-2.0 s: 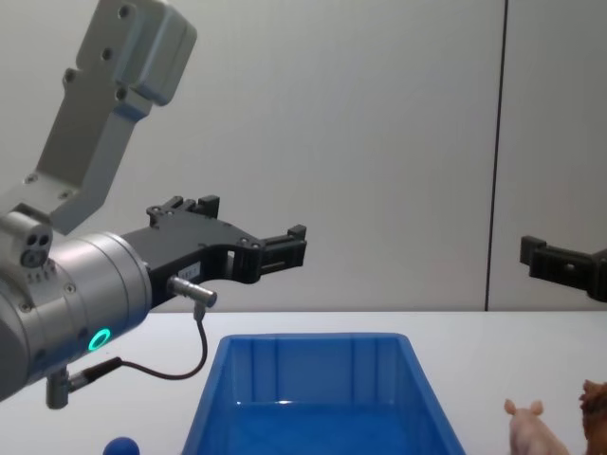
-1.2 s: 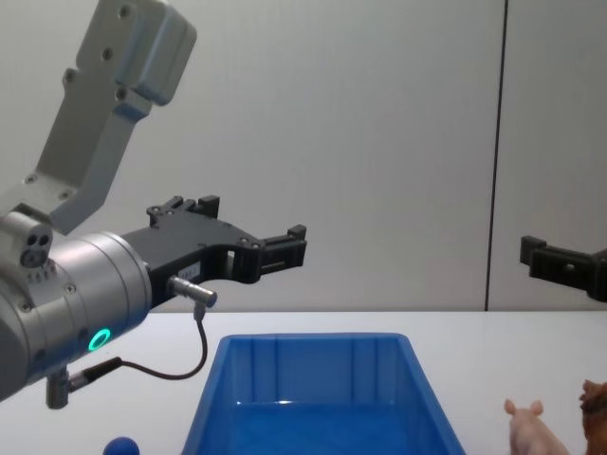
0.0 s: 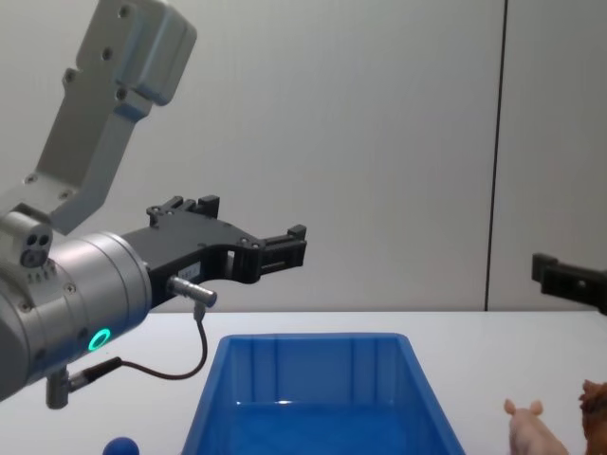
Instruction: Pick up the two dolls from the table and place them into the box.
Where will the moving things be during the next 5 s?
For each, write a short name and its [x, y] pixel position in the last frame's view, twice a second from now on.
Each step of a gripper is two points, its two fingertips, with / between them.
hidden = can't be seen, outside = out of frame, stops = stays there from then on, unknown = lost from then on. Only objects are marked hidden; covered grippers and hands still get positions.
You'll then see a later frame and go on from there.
brown toy lion: [598, 423] [598, 423] [598, 423] [598, 423] [596, 421] [585, 391] [538, 331] [457, 322] [387, 384] [326, 438] [326, 438]
right gripper: [541, 269]/[605, 251] [567, 333]/[605, 313] [589, 397]/[605, 374] outside outside outside [536, 369]/[570, 361] [458, 337]/[501, 326] [399, 339]/[459, 322] [357, 341]/[434, 318] [421, 354]/[506, 330]

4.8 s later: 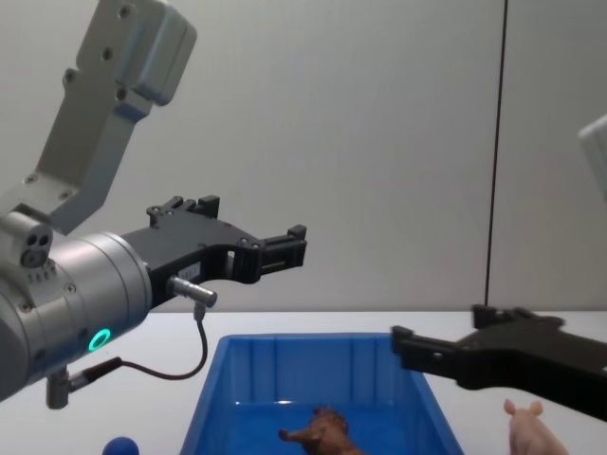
brown toy lion: [326, 438] [326, 438] [326, 438] [326, 438] [326, 438] [326, 438] [312, 438] [295, 439] [278, 439] [270, 438] [267, 438]
pink toy pig: [535, 437] [535, 437] [535, 437] [535, 437] [531, 436] [543, 405] [497, 407] [436, 419] [375, 431] [366, 433] [362, 433]
left gripper: [298, 242]/[211, 208] [298, 242]/[211, 208] [298, 242]/[211, 208] [298, 242]/[211, 208] [298, 242]/[211, 208] [298, 242]/[211, 208] [298, 242]/[211, 208] [298, 242]/[211, 208] [298, 242]/[211, 208] [298, 242]/[211, 208] [287, 250]/[201, 216]
right gripper: [400, 341]/[482, 318] [453, 374]/[542, 350] [497, 411]/[591, 386] [506, 453]/[590, 437] [521, 453]/[571, 453] [532, 431]/[576, 422] [485, 392]/[532, 380] [424, 352]/[473, 338] [362, 312]/[414, 296] [393, 308]/[466, 289] [425, 305]/[507, 285]

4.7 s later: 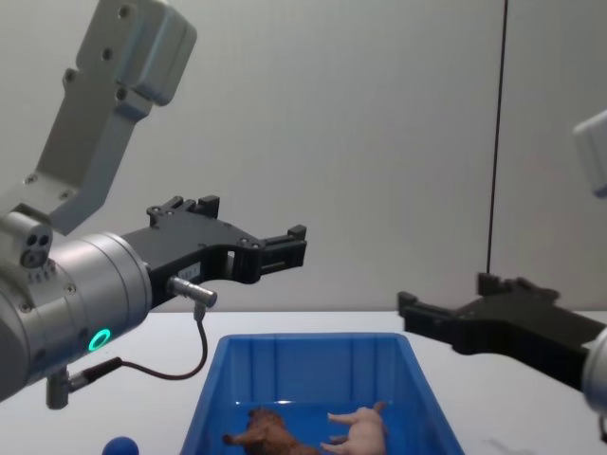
blue gourd-shaped toy: [121, 450] [121, 450] [121, 450] [121, 450] [121, 450] [121, 450] hidden hidden [121, 448] [138, 419] [165, 355]
left gripper: [298, 242]/[211, 208] [280, 255]/[193, 221] [263, 268]/[175, 234] [221, 308]/[132, 276] [169, 367]/[80, 336] [145, 416]/[59, 385] [139, 447]/[62, 420] [138, 452]/[85, 439] [139, 453]/[104, 447] [151, 410]/[119, 403] [174, 344]/[144, 338]
right gripper: [406, 306]/[487, 286] [438, 304]/[521, 284] [469, 301]/[556, 282] [484, 300]/[572, 281] stops

